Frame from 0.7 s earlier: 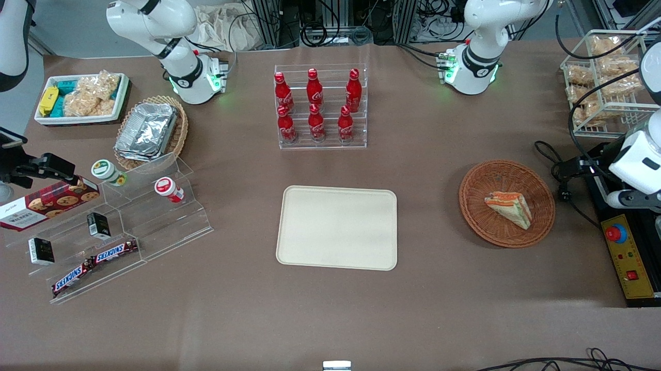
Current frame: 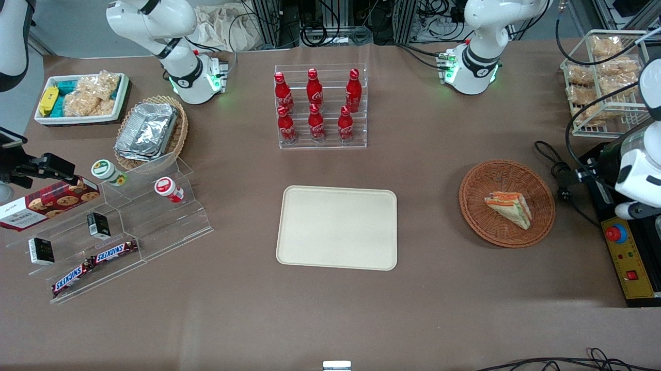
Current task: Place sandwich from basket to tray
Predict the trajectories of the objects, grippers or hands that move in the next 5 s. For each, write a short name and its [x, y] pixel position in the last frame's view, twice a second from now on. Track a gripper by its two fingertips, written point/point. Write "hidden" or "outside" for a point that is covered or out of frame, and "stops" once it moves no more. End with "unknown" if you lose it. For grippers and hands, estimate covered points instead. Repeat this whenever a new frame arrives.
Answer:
triangular sandwich: [511, 207] [511, 207] [511, 207] [511, 207] [511, 207] [510, 208] [515, 207] [503, 206] [457, 207] [429, 208] hidden
right gripper: [587, 175]/[582, 204] [555, 187]/[547, 219] [536, 194]/[528, 227] [530, 193]/[521, 224] [524, 190]/[515, 219] [518, 193]/[510, 216] [524, 196]/[516, 212] [510, 195]/[506, 209] [458, 197]/[464, 207] [410, 201]/[424, 207] [370, 208]/[385, 211]

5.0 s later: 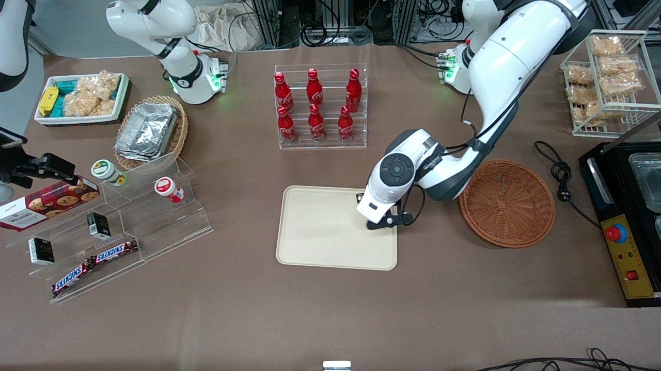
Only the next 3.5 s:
right gripper: [367, 209]/[381, 211] [371, 214]/[386, 215] [375, 219]/[391, 219] [379, 213]/[400, 217] [443, 181]/[468, 188] [495, 159]/[519, 166] [530, 144]/[554, 152] [550, 135]/[574, 143]

